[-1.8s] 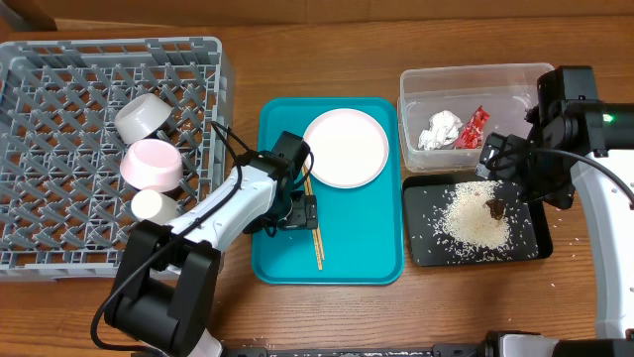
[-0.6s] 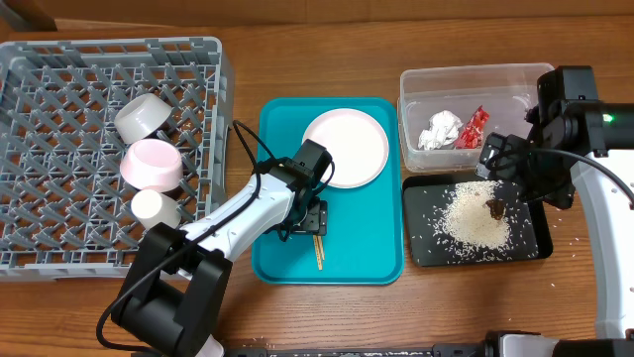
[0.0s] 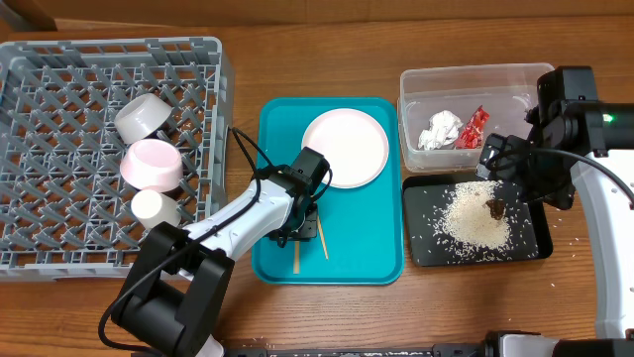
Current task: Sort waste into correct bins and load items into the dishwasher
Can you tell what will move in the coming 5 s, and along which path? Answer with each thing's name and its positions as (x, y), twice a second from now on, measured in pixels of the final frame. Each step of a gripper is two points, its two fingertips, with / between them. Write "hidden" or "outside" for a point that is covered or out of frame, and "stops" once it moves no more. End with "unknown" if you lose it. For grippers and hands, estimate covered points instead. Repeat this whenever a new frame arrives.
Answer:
wooden chopstick: (298, 219) (284, 219) hidden hidden hidden hidden hidden hidden hidden hidden hidden
wooden chopstick: (314, 205) (314, 205) (314, 205) (314, 205) (314, 205) (314, 205) (293, 200) (246, 164) (212, 145) hidden hidden
robot's left gripper: (285, 233)/(300, 233) (283, 231)/(283, 231) (229, 162)/(229, 162) (189, 159)/(217, 157) (266, 171)/(299, 170) (298, 212)/(323, 214) (299, 216)/(300, 217) (247, 151)/(247, 151) (194, 147)/(205, 146) (225, 144)/(255, 146) (330, 151)/(360, 168)

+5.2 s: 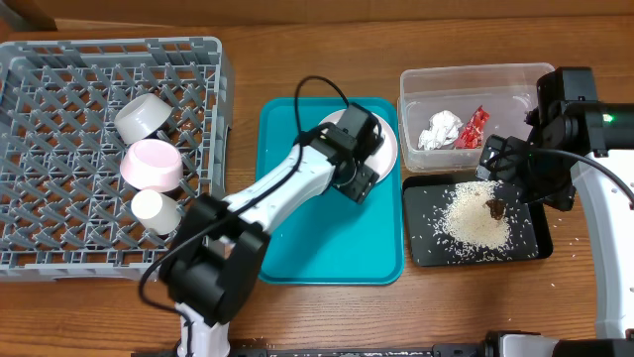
pale pink plate: (354, 148) (321, 159) (297, 150) (237, 103) (210, 112) (203, 139) stops
robot's left gripper: (338, 170)/(365, 188) (338, 199)/(341, 201) (343, 154)/(343, 154) (259, 95)/(259, 95) (231, 100)/(231, 99) (203, 116)/(232, 101) (179, 160)/(230, 148) (183, 181)/(237, 175) (168, 228)/(227, 227) (170, 246)/(229, 245) (171, 246)/(229, 245)
robot's right gripper: (480, 177)/(536, 196) (480, 177)/(536, 196) (480, 179)/(536, 198) (480, 179)/(536, 197) (480, 179)/(536, 198) (477, 168)/(531, 187) (442, 131)/(492, 136) (455, 155)/(508, 160) (480, 203)/(540, 205) (479, 208)/(539, 210) (490, 204)/(552, 200)

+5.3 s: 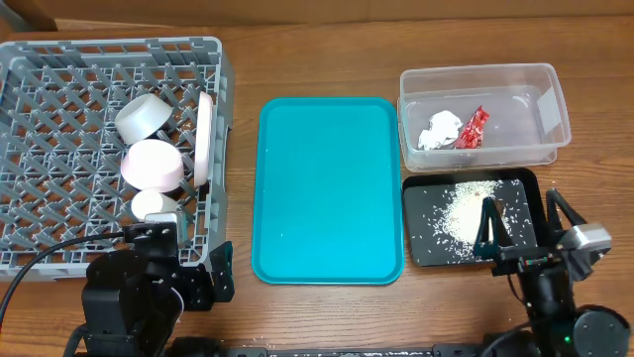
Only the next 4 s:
robot's left gripper: (171, 246)/(229, 245) (171, 246)/(229, 245) (171, 247)/(229, 245) (171, 247)/(229, 245) (170, 251)/(229, 249) (177, 216)/(231, 215) (186, 208)/(237, 209) stops
robot's right gripper: (486, 198)/(548, 190) (465, 197)/(519, 189) (456, 204)/(508, 198) stops

